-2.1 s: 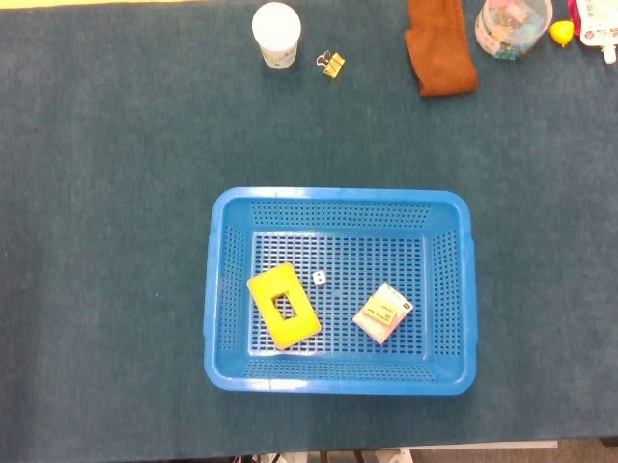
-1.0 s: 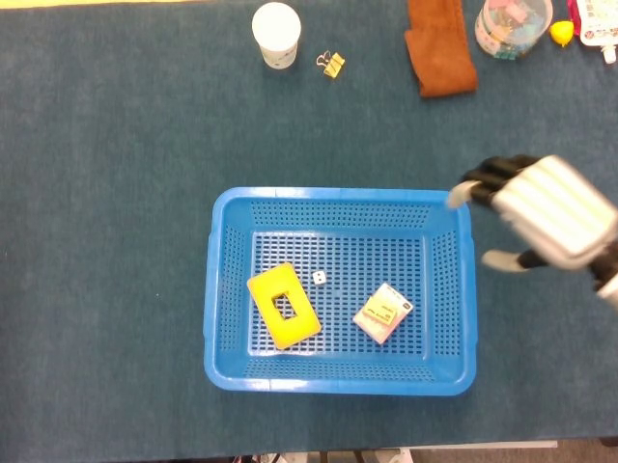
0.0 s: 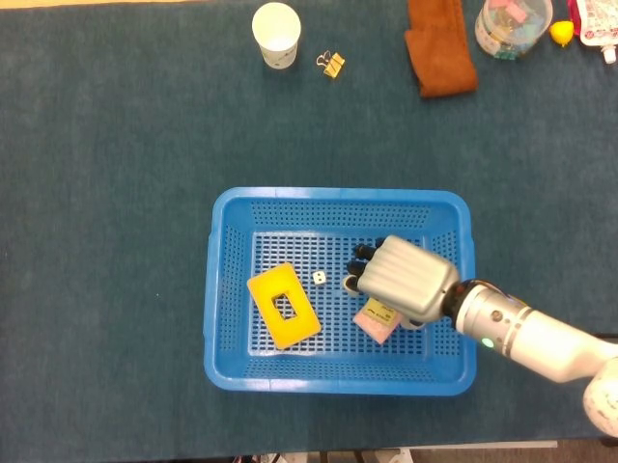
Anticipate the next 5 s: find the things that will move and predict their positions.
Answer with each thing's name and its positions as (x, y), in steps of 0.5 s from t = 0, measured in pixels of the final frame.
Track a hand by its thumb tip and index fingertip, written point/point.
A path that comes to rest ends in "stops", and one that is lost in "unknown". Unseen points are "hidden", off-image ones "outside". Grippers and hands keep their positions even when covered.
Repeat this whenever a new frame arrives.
small yellow labelled block: (380, 311) (380, 311) hidden (377, 307) (372, 304) (426, 243) (524, 172) (514, 180) (444, 243) stops
five-fingered robot hand: (401, 323)/(353, 292) (394, 323)/(349, 295) (387, 325)/(346, 299) (386, 319)/(358, 300) (382, 314)/(352, 296) (432, 258)/(410, 230) (522, 194)/(517, 152) (525, 200)/(510, 153) (496, 207)/(461, 131) (419, 269)/(382, 231) (380, 290)/(349, 263)

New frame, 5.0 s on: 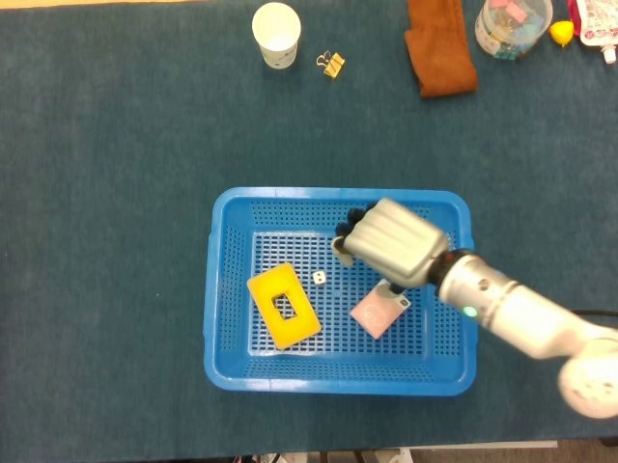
white die: (319, 278) (319, 278) (319, 278) hidden hidden hidden hidden hidden (455, 172) (457, 166) (416, 213)
five-fingered robot hand: (380, 290)/(349, 263) (351, 293)/(320, 269) (338, 290)/(309, 269) (331, 288)/(306, 270) (326, 286)/(308, 272) (323, 284)/(310, 274) (324, 278)/(312, 267) (356, 243)/(347, 229) (462, 181)/(452, 160) (475, 169)/(460, 133) (532, 167)/(509, 88)

